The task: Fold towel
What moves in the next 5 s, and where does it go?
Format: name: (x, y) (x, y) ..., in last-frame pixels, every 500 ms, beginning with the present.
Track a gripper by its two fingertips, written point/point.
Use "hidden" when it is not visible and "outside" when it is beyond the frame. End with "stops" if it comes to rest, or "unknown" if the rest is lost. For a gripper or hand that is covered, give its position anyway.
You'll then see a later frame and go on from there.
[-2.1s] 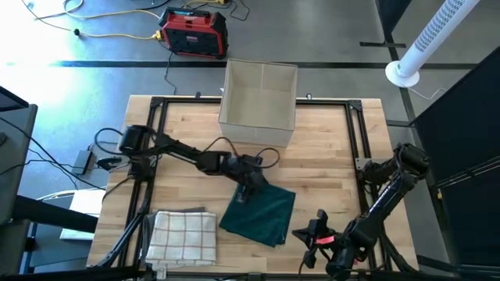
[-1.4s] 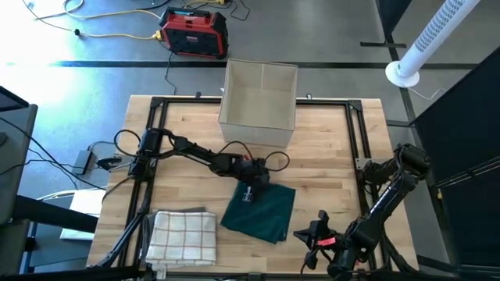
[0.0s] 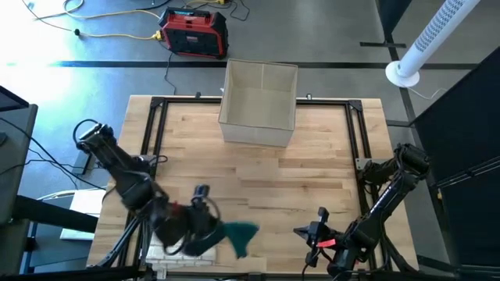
dark green towel: (219, 237) (185, 263) (180, 254) (181, 244) (181, 238) (181, 235) (181, 234) (179, 237) (179, 239) (182, 240) (183, 240)
robot's left gripper: (221, 226)/(221, 226) (183, 260)/(183, 260) (176, 235)/(176, 235) (184, 208)/(184, 208) (186, 205)/(188, 211) (182, 216)/(186, 229) (167, 246)/(168, 250) (166, 255)/(166, 255) (165, 255)/(165, 255) (161, 256)/(161, 256) (168, 253)/(168, 256)
robot's right gripper: (294, 230)/(294, 230) (294, 230)/(294, 230) (294, 230)/(294, 230) (288, 234)/(288, 234) (271, 230)/(271, 230) (257, 226)/(257, 226) (228, 223)/(228, 220) (200, 227)/(204, 219) (200, 231)/(200, 229) (216, 216)/(216, 216) (220, 230)/(221, 225)

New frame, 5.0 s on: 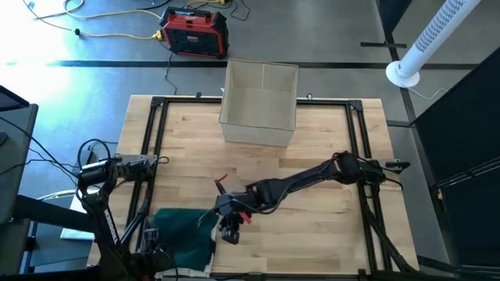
robot's left gripper: (168, 253)/(168, 256) (157, 263)/(157, 269) (154, 261)/(155, 265) (158, 272)/(158, 275) (158, 268)/(158, 268) (170, 244)/(170, 244) (180, 248)/(180, 248) (209, 221)/(209, 221) (224, 182)/(224, 182) (212, 156)/(212, 156) (204, 151)/(204, 151)
robot's right gripper: (220, 230)/(221, 225) (217, 265)/(215, 255) (198, 256)/(198, 253) (203, 248)/(203, 248) (204, 255)/(204, 255) (202, 236)/(202, 236) (205, 241)/(205, 241) (230, 223)/(230, 223) (276, 188)/(276, 188) (302, 163)/(302, 163) (305, 157)/(305, 157)

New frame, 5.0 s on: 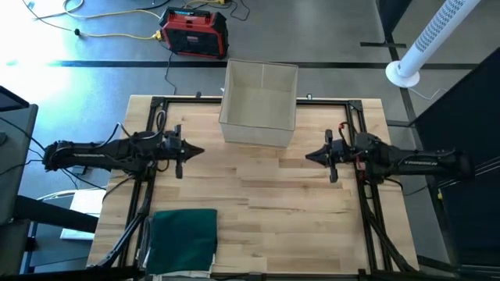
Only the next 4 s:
robot's right gripper: (305, 157)/(305, 157) (314, 154)/(314, 154) (319, 157)/(319, 157) (316, 157)/(316, 157) (314, 163)/(314, 163) stops

